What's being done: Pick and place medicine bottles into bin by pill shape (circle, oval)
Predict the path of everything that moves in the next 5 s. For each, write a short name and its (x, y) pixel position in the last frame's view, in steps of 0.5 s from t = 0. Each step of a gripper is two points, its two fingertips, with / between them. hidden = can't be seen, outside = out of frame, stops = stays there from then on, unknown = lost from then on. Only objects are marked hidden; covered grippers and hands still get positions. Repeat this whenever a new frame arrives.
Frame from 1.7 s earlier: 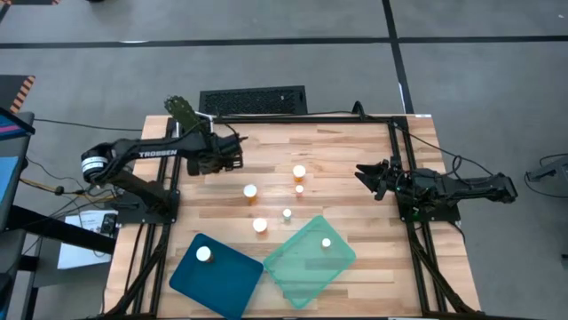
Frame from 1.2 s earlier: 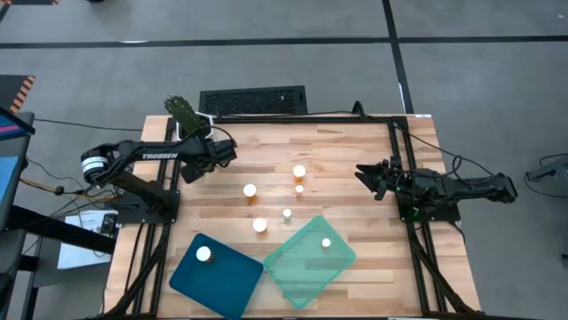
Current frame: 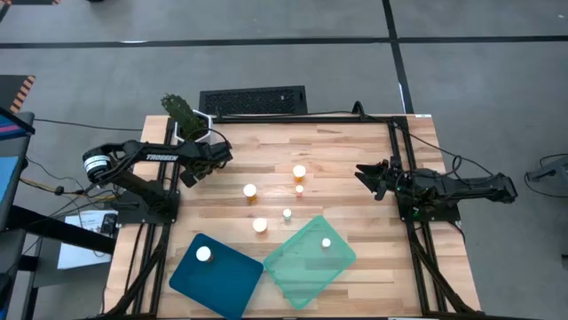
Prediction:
small yellow bottle with white cap: (218, 167) (218, 164) (218, 160) (221, 163) (229, 169) (234, 172) hidden (234, 174) stops
orange bottle with white cap: (250, 194) (250, 194) (250, 194) (250, 194) (253, 194) (258, 196) stops
robot's left gripper: (206, 169)/(211, 166) (219, 163)/(224, 161) (223, 149)/(228, 149) (220, 161)/(226, 162) (228, 168)/(233, 169) (233, 174)/(244, 176) (228, 164)/(240, 166) (230, 162)/(241, 164) (231, 160)/(243, 164) (233, 161)/(245, 166) (231, 164)/(242, 169)

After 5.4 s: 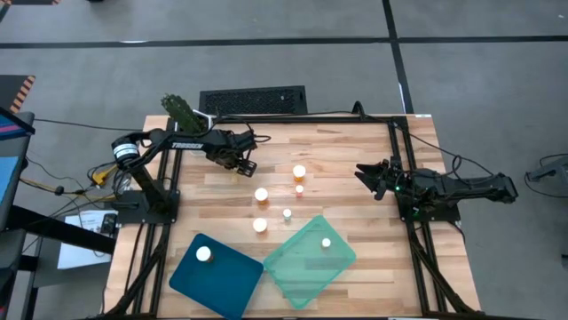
small yellow bottle with white cap: (234, 174) (234, 174) (236, 171) hidden (223, 158) (216, 161) (217, 161) (222, 164) (225, 164) (230, 167) (238, 167)
robot's left gripper: (232, 165)/(241, 169) (234, 166)/(240, 169) (237, 162)/(242, 164) (233, 140)/(238, 141) (221, 154)/(227, 155) (214, 157)/(219, 158) (216, 157)/(221, 158) (226, 161)/(231, 163) (229, 161)/(234, 163) (232, 164)/(237, 166) (235, 165)/(243, 169)

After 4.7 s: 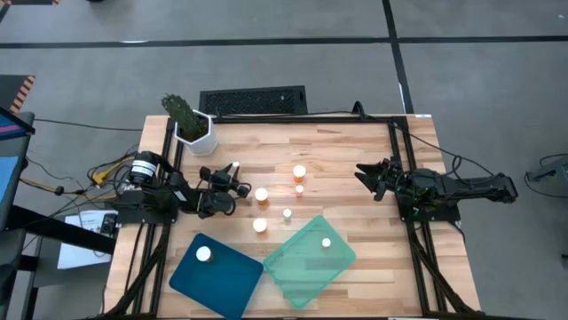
small yellow bottle with white cap: (233, 169) (241, 166) (246, 164) hidden hidden hidden hidden (282, 147) stops
robot's left gripper: (234, 164)/(239, 167) (236, 165)/(244, 169) (243, 164)/(250, 168) (240, 149)/(248, 156) (245, 158)/(252, 165) (248, 159)/(253, 165) (256, 158)/(258, 160) (283, 140)/(285, 143) (286, 151)/(287, 155) stops
robot's right gripper: (354, 173)/(357, 166) (354, 173)/(357, 166) (354, 173)/(357, 166) (354, 173)/(357, 165) (355, 172)/(357, 165) (355, 171)/(358, 164) (355, 171)/(358, 164) (358, 166)/(359, 160) (334, 157)/(339, 146) (290, 148)/(292, 134) (279, 148)/(280, 135)

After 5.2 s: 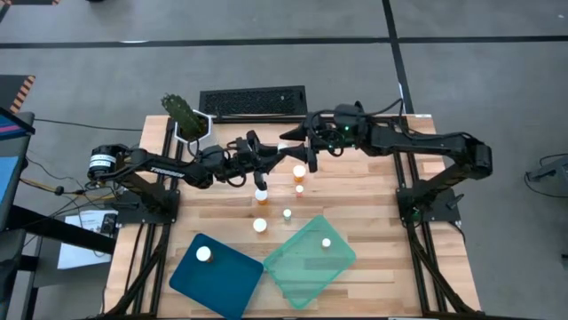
small yellow bottle with white cap: (282, 149) (281, 148) (282, 148) (284, 148) (284, 148) (283, 147) (284, 146) (288, 143) (307, 132) (315, 141) (317, 156)
robot's left gripper: (285, 149)/(286, 153) (284, 147)/(285, 151) (285, 147)/(286, 151) (286, 147)/(288, 151) (286, 147)/(287, 151) (286, 147)/(287, 151) (286, 146)/(289, 157) (286, 144)/(290, 158) (286, 148)/(290, 162) stops
robot's right gripper: (280, 150)/(280, 137) (280, 151)/(281, 139) (277, 153)/(278, 140) (278, 148)/(279, 136) (278, 150)/(278, 141) (278, 148)/(279, 142) (278, 148)/(279, 142) (281, 144)/(281, 138) (301, 134)/(302, 128) (310, 141)/(311, 135) (311, 157)/(313, 151)

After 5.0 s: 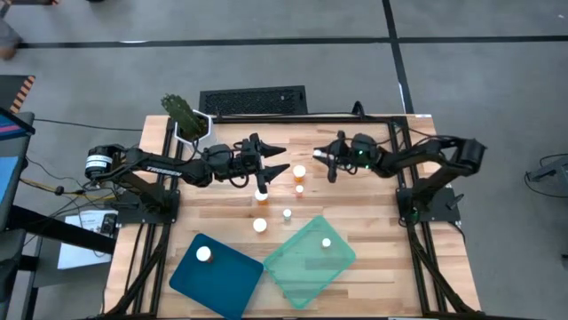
small yellow bottle with white cap: (317, 156) (312, 166) (311, 169) (313, 164) stops
robot's left gripper: (286, 150)/(290, 165) (286, 152)/(290, 166) (286, 151)/(290, 166) (286, 151)/(290, 166) (286, 151)/(290, 166) (286, 151)/(290, 166) (286, 154)/(290, 168) (292, 153)/(297, 166) (306, 163)/(310, 176) (303, 161)/(307, 174) (301, 165)/(305, 177)
robot's right gripper: (311, 157)/(313, 151) (307, 167)/(308, 161) (305, 171)/(307, 166) (308, 165)/(309, 159) (308, 168)/(310, 160) (306, 172)/(309, 160) (310, 157)/(314, 145) (343, 136)/(349, 124) (349, 138)/(356, 125) stops

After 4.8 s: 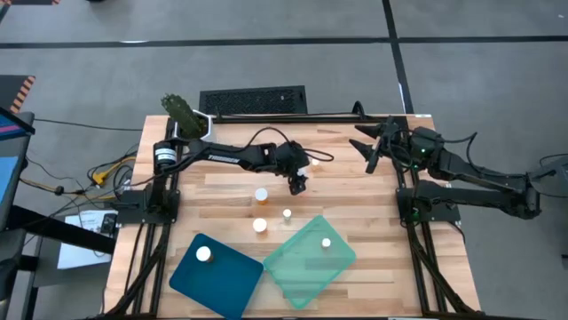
orange bottle with white cap: (299, 174) (298, 173) (295, 166) (286, 173) (255, 223) (240, 231) hidden hidden hidden (237, 213) (239, 216)
orange bottle with white cap: (260, 228) (260, 228) (260, 228) (262, 229) (271, 234) hidden hidden (245, 232) stops
robot's left gripper: (302, 165)/(306, 178) (301, 167)/(304, 176) (300, 164)/(304, 173) (290, 162)/(294, 173) (261, 227)/(266, 240) (243, 213)/(251, 224) (234, 195)/(247, 210) (228, 198)/(243, 206) (231, 198)/(239, 212) (236, 202)/(234, 220) (238, 205)/(235, 221)

